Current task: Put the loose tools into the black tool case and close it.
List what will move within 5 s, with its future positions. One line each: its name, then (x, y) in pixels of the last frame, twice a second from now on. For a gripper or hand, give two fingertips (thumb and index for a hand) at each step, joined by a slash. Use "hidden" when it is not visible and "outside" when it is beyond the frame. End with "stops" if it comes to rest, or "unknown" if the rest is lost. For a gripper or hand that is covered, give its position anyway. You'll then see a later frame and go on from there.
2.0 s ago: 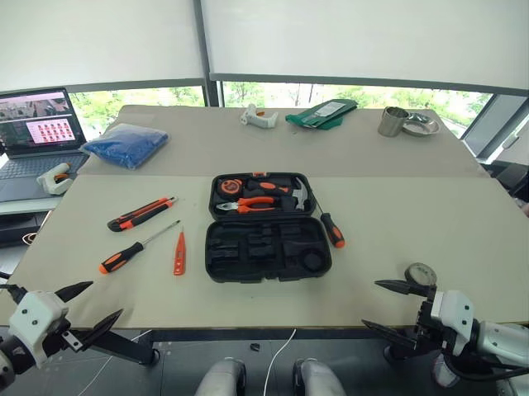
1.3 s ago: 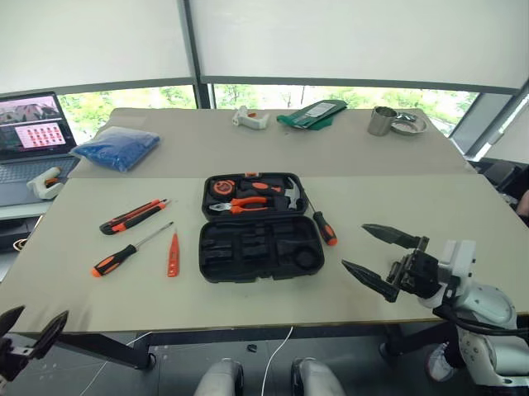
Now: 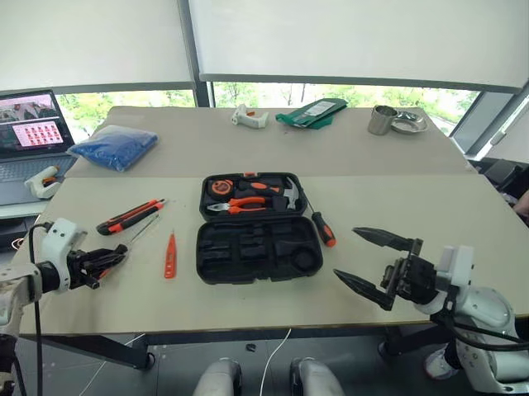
black and orange screwdriver: (121, 253) (230, 215) (245, 225) (247, 227) (245, 227) (247, 228) (246, 228) (240, 228) (240, 229) stops
black and orange screwdriver: (321, 224) (326, 224) (326, 224) (328, 224) (326, 223) (328, 223) (326, 223) (319, 221) (321, 222) (321, 220) (315, 208)
orange and black utility knife: (130, 217) (137, 215) (137, 215) (142, 213) (139, 214) (143, 212) (141, 213) (133, 216) (131, 215) (129, 216) (125, 218)
black tape roll: hidden (416, 276) (416, 275) (418, 275) (415, 273) (417, 274) (415, 272) (408, 266) (413, 270) (410, 269) (406, 266)
left gripper: (121, 251)/(126, 257) (231, 214)/(233, 219) (240, 222)/(241, 229) (243, 224)/(245, 230) (241, 223)/(243, 231) (249, 222)/(253, 228) (222, 207)/(235, 235) (185, 218)/(197, 253) (187, 218)/(201, 253) (189, 218)/(203, 254) (191, 217)/(207, 252)
right gripper: (352, 229)/(333, 270) (372, 200)/(356, 238) (359, 197)/(345, 235) (356, 209)/(344, 245) (360, 205)/(347, 241) (360, 211)/(345, 242) (418, 253)/(390, 271) (418, 244)/(386, 255) (362, 205)/(336, 215) (346, 219)/(324, 227) (333, 215)/(321, 223)
hand on the right: (514, 209)/(522, 215) (522, 211)/(527, 218) (522, 211)/(527, 219) outside (521, 215)/(527, 221) (523, 215)/(527, 221) (520, 214)/(526, 221) (510, 206)/(518, 215) (515, 205)/(522, 214) (512, 204)/(521, 214) (507, 202)/(518, 213)

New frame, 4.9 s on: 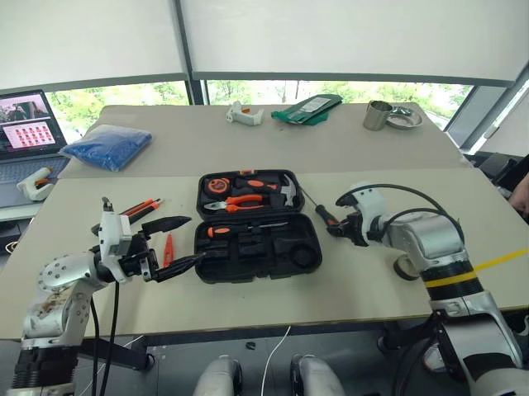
black and orange screwdriver: (237, 229) (229, 231) stops
black and orange screwdriver: (323, 214) (283, 183) (276, 216) (274, 230) (272, 233) stops
orange voltage tester pen: (168, 256) (159, 260) (162, 259) (164, 258) (162, 259) (160, 260) (160, 260) (161, 260) (162, 257) (157, 261) (157, 255)
orange and black utility knife: (127, 217) (115, 223) (119, 221) (121, 220) (119, 221) (117, 222) (118, 223) (118, 223) (121, 221) (114, 225) (118, 223)
black tape roll: (408, 267) (398, 262) (401, 264) (403, 265) hidden (398, 262) (398, 262) (400, 264) (398, 261) (395, 263) (400, 266)
black tool case: (256, 228) (246, 229) stops
left gripper: (192, 218)/(207, 253) (189, 216)/(207, 247) (183, 226)/(202, 256) (182, 229)/(201, 260) (181, 229)/(200, 259) (178, 228)/(199, 257) (176, 231)/(197, 259) (120, 243)/(150, 266) (33, 299)/(73, 301) (132, 264)/(167, 262) (148, 266)/(176, 260)
right gripper: (340, 222)/(326, 229) (304, 186)/(299, 200) (294, 212)/(292, 223) (289, 224)/(288, 234) (269, 204)/(264, 220) (257, 223)/(256, 230) (252, 228)/(253, 232) (281, 201)/(277, 221) (340, 233)/(331, 271) (320, 213)/(316, 258) (312, 209)/(311, 255)
hand on the right: (509, 203)/(521, 215) (496, 197)/(508, 206) (497, 195)/(513, 210) (494, 191)/(507, 205) outside outside (483, 186)/(489, 196) (498, 200)/(508, 214) (492, 198)/(503, 211) (489, 194)/(500, 206) (496, 198)/(506, 210)

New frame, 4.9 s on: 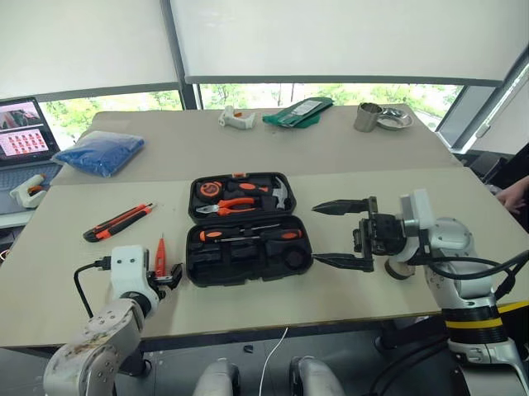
orange voltage tester pen: (160, 260) (145, 236) (198, 238) (224, 245) (219, 247) (216, 248) (216, 249) (216, 250) (217, 251) (216, 251) (220, 249)
left gripper: (150, 272)/(182, 264) (139, 243)/(154, 243) (188, 237)/(194, 245) (213, 240)/(216, 252) (211, 243)/(213, 254) (207, 238)/(213, 257) (203, 233)/(216, 258) (212, 238)/(220, 254) (221, 242)/(223, 250) (162, 243)/(179, 253) (65, 268)/(101, 270)
right gripper: (312, 209)/(311, 256) (315, 209)/(314, 254) (324, 216)/(322, 259) (331, 219)/(327, 261) (332, 218)/(327, 261) (330, 218)/(326, 260) (328, 218)/(324, 259) (326, 218)/(321, 259) (324, 219)/(318, 258) (328, 213)/(318, 252) (330, 207)/(314, 244)

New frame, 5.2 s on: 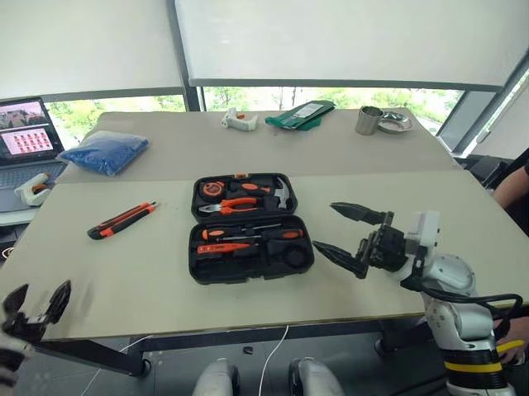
orange and black utility knife: (122, 221) (111, 226) (112, 226) (137, 229) (197, 235) (233, 259) (234, 263) (236, 266) stops
left gripper: (27, 284)/(69, 280) (122, 215)/(139, 215) (116, 218)/(137, 221) (137, 222)/(154, 233) (194, 228)/(199, 245) (226, 249)/(225, 271) (229, 253)/(228, 273) (234, 252)/(232, 272) (239, 244)/(237, 264) (231, 265)/(231, 269) (241, 267)/(241, 272)
right gripper: (330, 205)/(312, 241) (333, 205)/(313, 241) (340, 204)/(319, 240) (342, 206)/(323, 244) (341, 215)/(328, 257) (339, 223)/(330, 266) (338, 227)/(329, 270) (335, 232)/(328, 276) (334, 230)/(326, 273) stops

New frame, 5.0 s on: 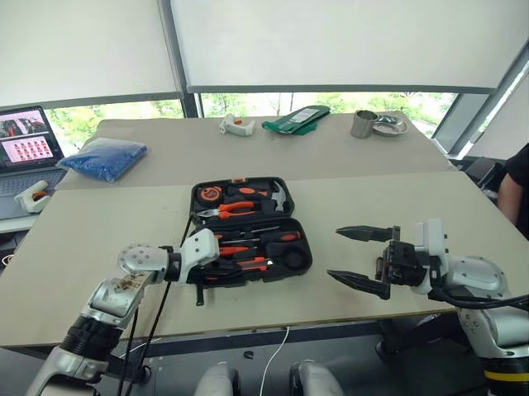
black tape roll: hidden hidden hidden hidden hidden (401, 269) (394, 263) (400, 268) (381, 261) (315, 240) (301, 255)
left gripper: (241, 267)/(241, 272) (232, 258)/(231, 263) (223, 263)/(222, 267) (226, 267)/(226, 273) (224, 269)/(224, 274) (191, 240)/(198, 270) (185, 265)/(191, 308) (210, 260)/(215, 305) (214, 260)/(221, 304) (204, 260)/(214, 300) (200, 260)/(212, 301)
right gripper: (335, 230)/(326, 271) (333, 229)/(324, 268) (332, 230)/(323, 269) (333, 231)/(323, 270) (338, 232)/(327, 270) (422, 249)/(400, 282) (453, 282)/(427, 312) (416, 270)/(401, 296) (378, 262)/(368, 278) (310, 243)/(305, 252) (300, 257)/(295, 267)

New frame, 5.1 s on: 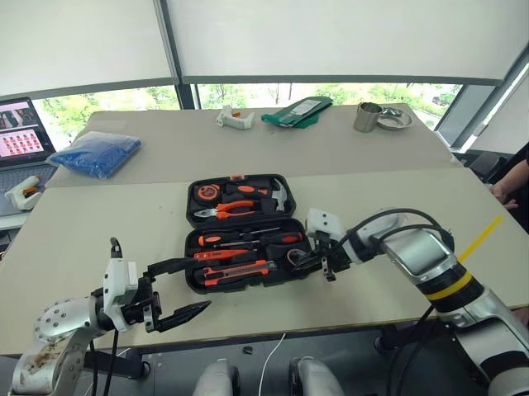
black and orange screwdriver: (228, 238) (226, 238) (224, 237) (226, 241) (241, 259) (243, 262) (245, 265) (244, 265) (243, 265) (243, 262) (244, 252)
black and orange screwdriver: (272, 240) (269, 240) (268, 239) (270, 245) (286, 268) (288, 270) (291, 272) (290, 273) (289, 273) (288, 270) (288, 260)
orange voltage tester pen: (221, 254) (219, 255) (217, 254) (218, 259) (230, 279) (233, 283) (236, 286) (234, 286) (233, 286) (232, 282) (233, 271)
orange and black utility knife: (239, 272) (237, 273) (235, 272) (237, 278) (246, 302) (250, 306) (254, 309) (253, 309) (251, 309) (250, 305) (250, 293)
black tape roll: (298, 258) (294, 262) (292, 260) (294, 267) (311, 299) (315, 300) (319, 301) (318, 301) (316, 302) (314, 299) (312, 289)
black tool case: (247, 235) (245, 235) (244, 234) (246, 239) (260, 258) (263, 262) (266, 265) (265, 264) (264, 264) (263, 258) (263, 237)
left gripper: (199, 260)/(212, 301) (192, 258)/(207, 297) (162, 221)/(172, 227) (187, 233)/(191, 236) (204, 245)/(207, 247) (200, 240)/(203, 243) (197, 234)/(198, 238) (204, 231)/(204, 235) (207, 231)/(207, 235) (206, 228)/(207, 232) (198, 214)/(202, 217)
right gripper: (298, 260)/(293, 270) (296, 262)/(300, 285) (314, 222)/(312, 228) (295, 221)/(295, 226) (309, 243)/(310, 247) (318, 233)/(317, 238) (327, 224)/(323, 228) (315, 222)/(313, 226) (311, 223)/(310, 227) (312, 221)/(310, 226) (322, 212)/(321, 217)
hand on the right: (489, 189)/(501, 203) (484, 185)/(500, 201) (481, 184)/(497, 201) (481, 183)/(496, 201) (488, 186)/(503, 204) outside outside outside outside (480, 184)/(496, 201) (481, 182)/(498, 200)

